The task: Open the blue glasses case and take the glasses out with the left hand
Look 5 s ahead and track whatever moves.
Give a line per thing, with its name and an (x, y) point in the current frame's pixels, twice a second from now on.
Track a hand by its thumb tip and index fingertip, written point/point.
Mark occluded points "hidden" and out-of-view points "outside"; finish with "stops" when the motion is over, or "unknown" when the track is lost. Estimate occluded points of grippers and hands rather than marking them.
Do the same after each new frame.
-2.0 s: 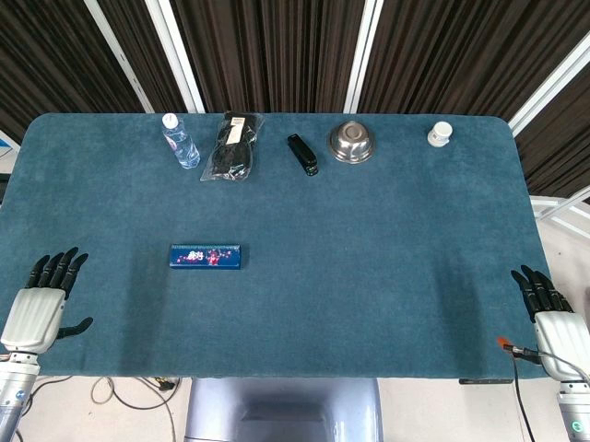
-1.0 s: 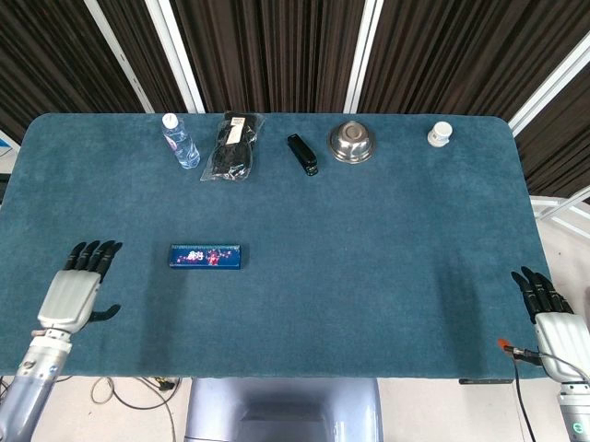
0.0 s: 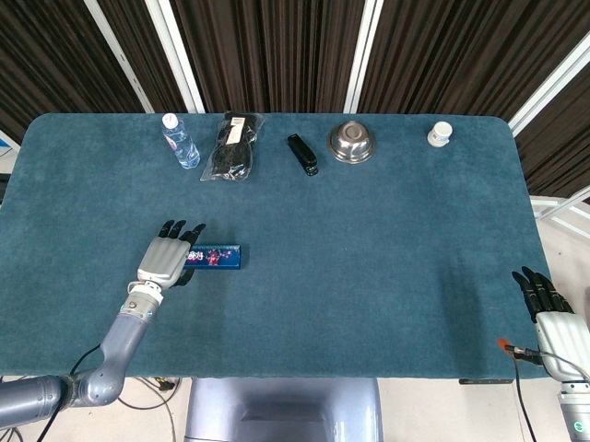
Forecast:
blue glasses case: (205, 257) (205, 257) (205, 257) (205, 257) (205, 257) (205, 257) (205, 255) (206, 252) (205, 248) (205, 246) (205, 242)
left robot hand: (193, 268)/(204, 225) (200, 267)/(213, 227) (201, 267)/(214, 227) (203, 268)/(216, 228) (203, 268)/(216, 228) (203, 268)/(216, 229) (203, 266)/(215, 228) (204, 261)/(216, 224) (202, 256)/(214, 219) (201, 252)/(212, 215) (202, 248)/(213, 210)

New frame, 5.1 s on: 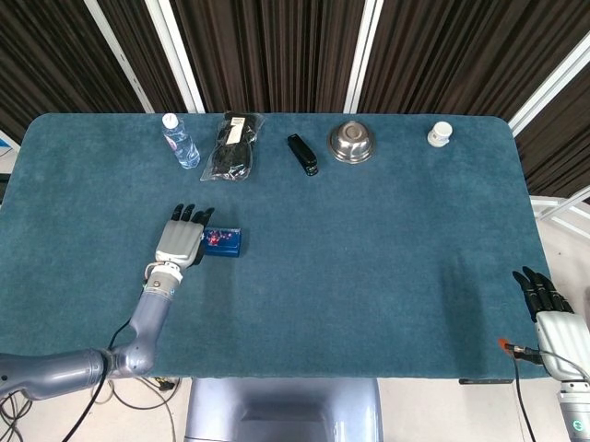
blue glasses case: (206, 241) (209, 236) (210, 234) (210, 234) (210, 234) (210, 234) (211, 234) (211, 232) (212, 229) (213, 223) (213, 223)
left robot hand: (203, 247)/(213, 209) (206, 241)/(217, 203) (207, 231)/(217, 187) (207, 232)/(215, 185) (202, 240)/(209, 190) (203, 239)/(210, 190) (208, 230)/(216, 186) (213, 221)/(220, 182) (200, 232)/(208, 192) (164, 253)/(173, 208) (167, 268)/(176, 227)

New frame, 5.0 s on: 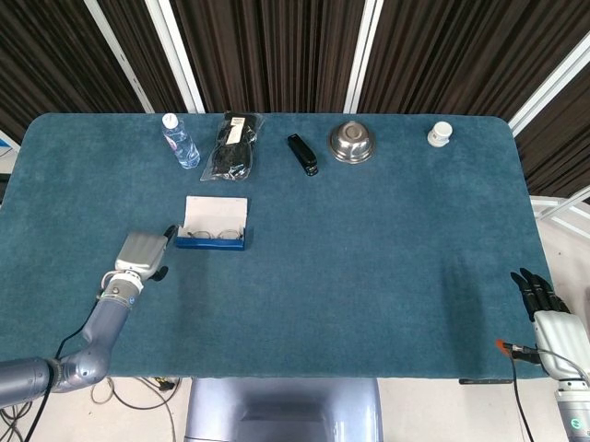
blue glasses case: (213, 223) (214, 224) (205, 228) (204, 243) (205, 260) (214, 268) (218, 274) (218, 274) (218, 276) (215, 286) (216, 289)
thin-framed glasses: (215, 236) (215, 236) (210, 239) (214, 247) (218, 255) (225, 259) (227, 261) (227, 262) (225, 263) (218, 269) (217, 273)
left robot hand: (166, 268)/(175, 227) (175, 273)/(186, 234) (170, 276)/(179, 246) (187, 293)/(199, 264) (209, 309)/(222, 282) (231, 305)/(243, 279) (237, 290)/(249, 258) (226, 263)/(233, 231) (217, 266)/(224, 236) (199, 276)/(206, 248) (194, 279)/(200, 253)

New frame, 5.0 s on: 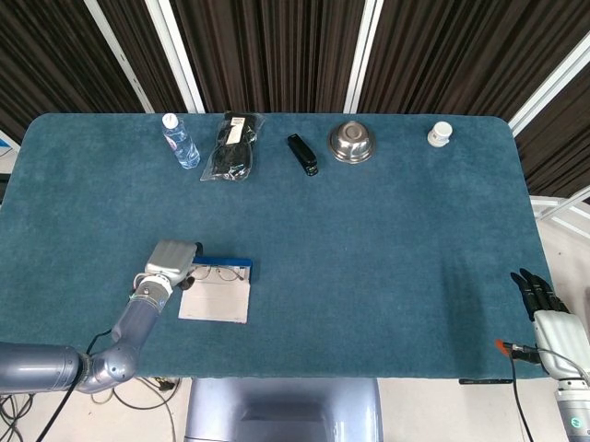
blue glasses case: (216, 289) (216, 289) (216, 289) (216, 289) (216, 289) (214, 287) (211, 281) (204, 274) (200, 273) stops
thin-framed glasses: (217, 274) (217, 274) (217, 274) (217, 274) (216, 274) (215, 271) (211, 265) (204, 259) (201, 257) stops
left robot hand: (194, 279)/(200, 253) (203, 267)/(209, 245) (213, 266)/(218, 248) (216, 267)/(219, 253) (216, 267)/(219, 255) (215, 265)/(218, 253) (211, 260)/(215, 248) (204, 254)/(209, 241) (200, 253)/(205, 240) stops

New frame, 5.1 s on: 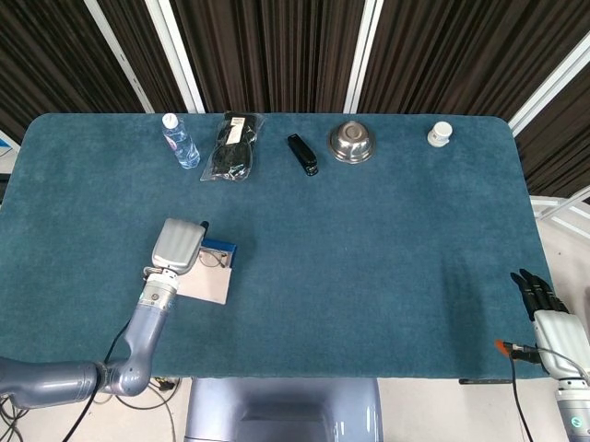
blue glasses case: (197, 269) (195, 270) (192, 262) (191, 251) stops
thin-framed glasses: (199, 257) (190, 296) stops
left robot hand: (198, 250)/(204, 237) (195, 250)/(200, 237) (192, 246)/(196, 228) (192, 245)/(194, 209) (187, 258)/(190, 221) (173, 289)/(176, 269) (179, 296)/(182, 280) (182, 295)/(185, 283) (187, 295)/(189, 286) stops

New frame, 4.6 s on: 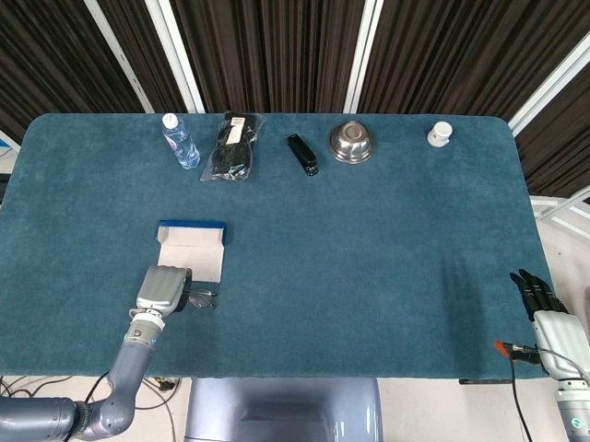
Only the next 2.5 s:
thin-framed glasses: (189, 297) (189, 298) (206, 287) (234, 280) (265, 277) (274, 274)
left robot hand: (187, 295)/(189, 288) (188, 296)/(190, 289) (203, 286)/(205, 280) (230, 279)/(232, 273) (258, 281)/(260, 269) (260, 285)/(264, 265)

